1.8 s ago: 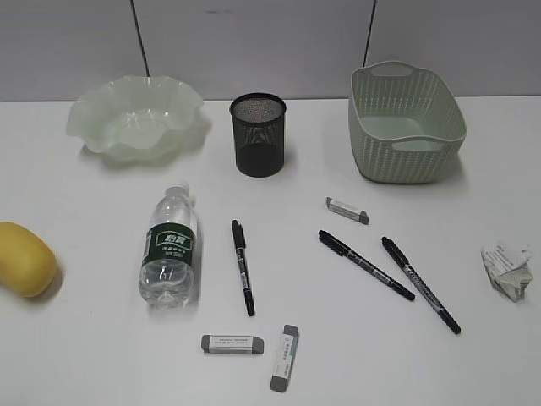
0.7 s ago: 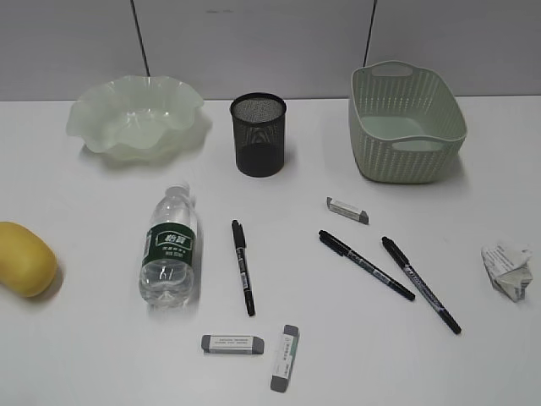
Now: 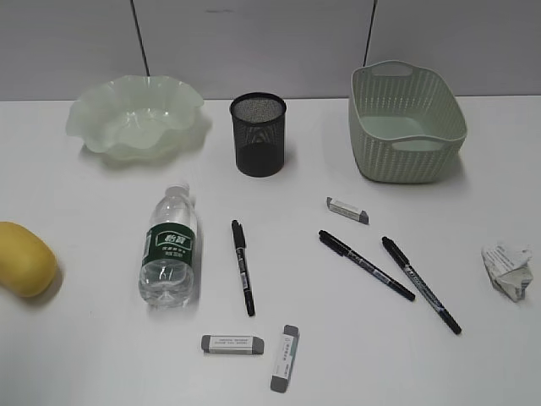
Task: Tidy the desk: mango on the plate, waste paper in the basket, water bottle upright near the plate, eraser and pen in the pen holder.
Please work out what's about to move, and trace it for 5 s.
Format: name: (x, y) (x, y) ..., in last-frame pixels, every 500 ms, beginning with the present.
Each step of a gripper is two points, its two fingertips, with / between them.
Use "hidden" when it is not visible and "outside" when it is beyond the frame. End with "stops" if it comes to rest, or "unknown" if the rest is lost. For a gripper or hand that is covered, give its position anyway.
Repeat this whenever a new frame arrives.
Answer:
yellow mango: (22, 259) (22, 259) (22, 259) (22, 259) (22, 259) (22, 259) (22, 261) (21, 263) (17, 252) (8, 145) (48, 33)
robot's left gripper: outside outside outside/(20, 168) outside/(24, 208) outside/(20, 222) outside/(43, 238) outside/(45, 238) outside/(47, 247) outside/(39, 249) outside/(29, 138) (16, 16)/outside

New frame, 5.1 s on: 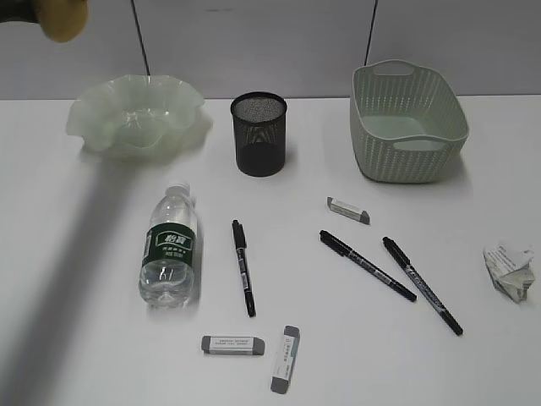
yellow mango: (61, 11) (124, 49) (148, 79) (172, 110) (175, 113) stops
pale green wavy plate: (135, 117) (136, 117) (143, 116) (150, 116) stops
robot's left gripper: (45, 14)/outside (108, 49)/(143, 34) (111, 69)/(151, 54) (95, 44)/(135, 28) (4, 21)/(49, 14) outside outside stops
robot's right gripper: outside outside outside outside outside outside outside outside (526, 246)/outside (508, 260)/outside (512, 254)/(535, 258)

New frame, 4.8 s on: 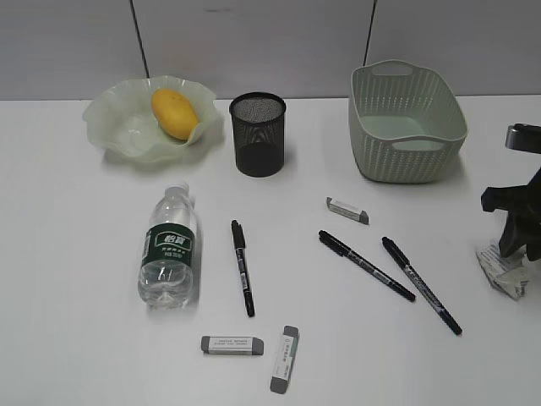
crumpled waste paper: (503, 269) (498, 275) (496, 277) (494, 275) (494, 275) (495, 272) (500, 243) (499, 121) (447, 52) (419, 86) (414, 120)
robot's right gripper: (512, 251)/(537, 255) (510, 268)/(533, 273) (526, 253)/(527, 253) outside (500, 256)/outside (493, 286)/(521, 291) (509, 264)/(520, 265) (506, 134)/(517, 135) (448, 47)/(457, 48) (417, 100)/(426, 101) (404, 107)/(432, 109)

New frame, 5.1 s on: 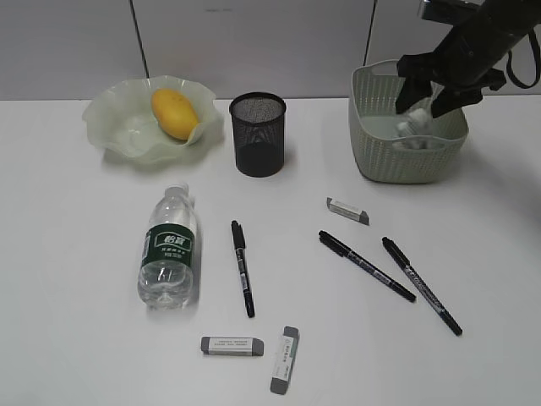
crumpled waste paper: (414, 125) (425, 145) stops
robot's left gripper: outside outside outside outside outside outside outside outside/(3, 220) (105, 175)/(159, 167) (136, 221)/(190, 213) (142, 233)/(194, 226)
robot's right gripper: (401, 108)/(433, 111) (416, 90)/(453, 93) (468, 58)/(510, 56) outside outside outside stops

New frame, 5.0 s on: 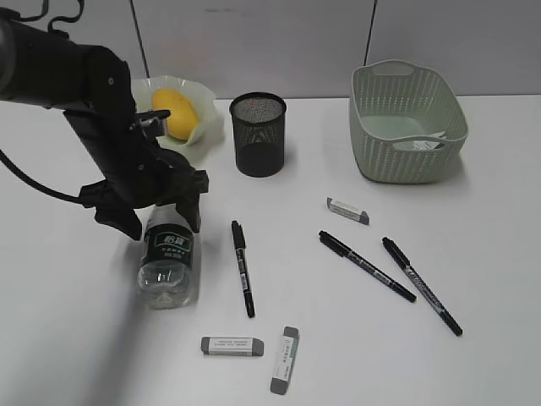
clear water bottle with green label: (168, 247) (152, 241) (95, 140) (50, 116) (56, 130) (86, 159) (94, 161) (99, 166) stops
robot's left gripper: (142, 233)/(194, 226) (144, 227)/(179, 225) (78, 119)/(118, 117) (7, 88)/(43, 83) (46, 140)/(81, 142) (70, 142)/(102, 146) (78, 145)/(112, 151) (78, 174)/(116, 183) (10, 166)/(57, 175) outside outside

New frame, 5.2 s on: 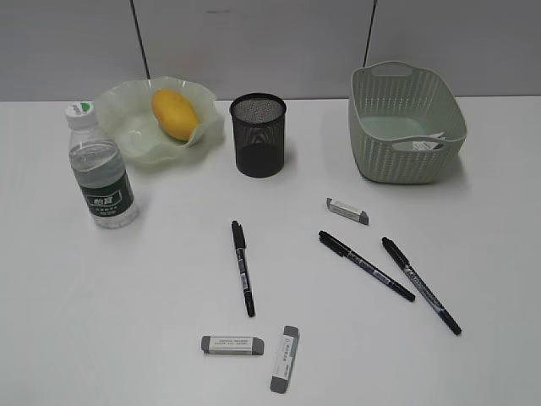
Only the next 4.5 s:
black marker pen: (422, 286) (422, 286) (422, 286) (422, 286) (422, 286) (422, 286) (422, 286) (422, 286) (413, 265) (359, 157)
robot's right gripper: outside outside outside outside outside (413, 235)/(439, 221) (392, 262)/(413, 251) (393, 265)/(414, 253) (398, 265)/(407, 261) (354, 130)/(364, 128)

